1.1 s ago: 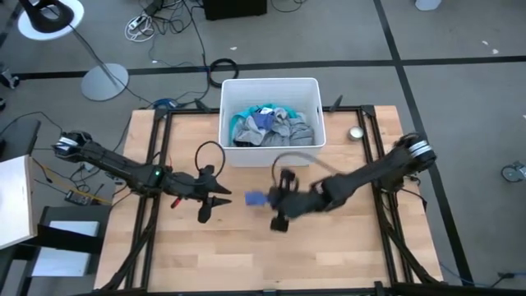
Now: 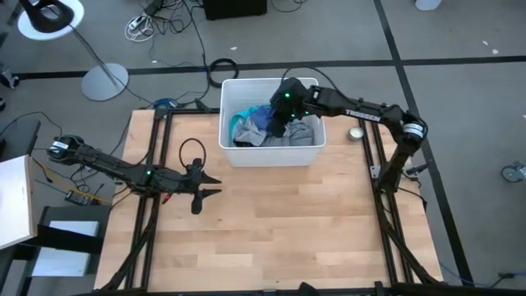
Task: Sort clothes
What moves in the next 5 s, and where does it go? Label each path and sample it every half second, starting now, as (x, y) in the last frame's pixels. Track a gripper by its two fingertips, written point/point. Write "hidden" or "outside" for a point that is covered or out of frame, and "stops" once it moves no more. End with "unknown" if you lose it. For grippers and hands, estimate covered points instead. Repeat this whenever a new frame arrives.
robot's left gripper: (221, 182)/(222, 190) (222, 182)/(222, 189) (222, 182)/(222, 189) (223, 177)/(223, 185) (218, 172)/(219, 180) (211, 172)/(212, 179) (207, 168)/(208, 176) (206, 168)/(207, 176) (205, 167)/(206, 175) (206, 168)/(206, 176) (206, 176)/(205, 184)
robot's right gripper: (269, 120)/(271, 117) (287, 119)/(292, 113) (306, 138)/(309, 131) (302, 160)/(303, 153) (311, 164)/(310, 156) (328, 171)/(326, 163) (326, 178)/(324, 170) (328, 177)/(328, 169) (322, 174)/(323, 166) stops

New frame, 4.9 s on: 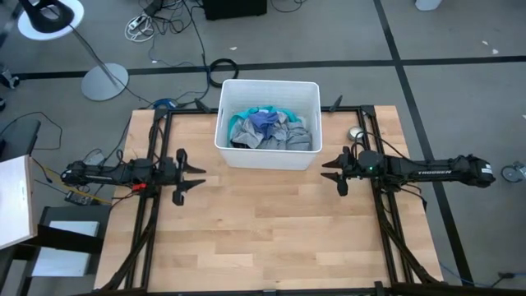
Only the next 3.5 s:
robot's left gripper: (206, 172)/(206, 180) (206, 166)/(207, 174) (206, 165)/(206, 173) (206, 160)/(206, 169) stops

